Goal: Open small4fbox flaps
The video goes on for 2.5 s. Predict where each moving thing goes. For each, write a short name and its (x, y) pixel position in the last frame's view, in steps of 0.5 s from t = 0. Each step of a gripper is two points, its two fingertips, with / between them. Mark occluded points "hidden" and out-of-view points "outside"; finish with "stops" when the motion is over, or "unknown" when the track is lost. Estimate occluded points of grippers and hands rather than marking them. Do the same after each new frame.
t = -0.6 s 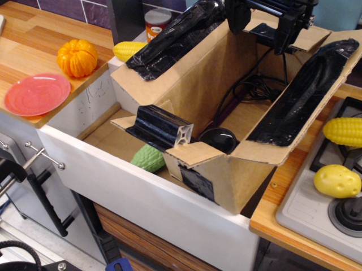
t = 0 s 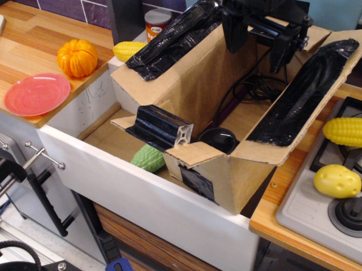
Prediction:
taped cardboard box: (238, 103) (238, 103) (239, 102) (241, 98) (243, 93) (244, 89)
black robot gripper: (232, 52)/(274, 72) (228, 53)/(266, 72) (231, 50)/(270, 67) (241, 41)/(278, 57) (255, 23)/(292, 39) (268, 8)/(303, 24)

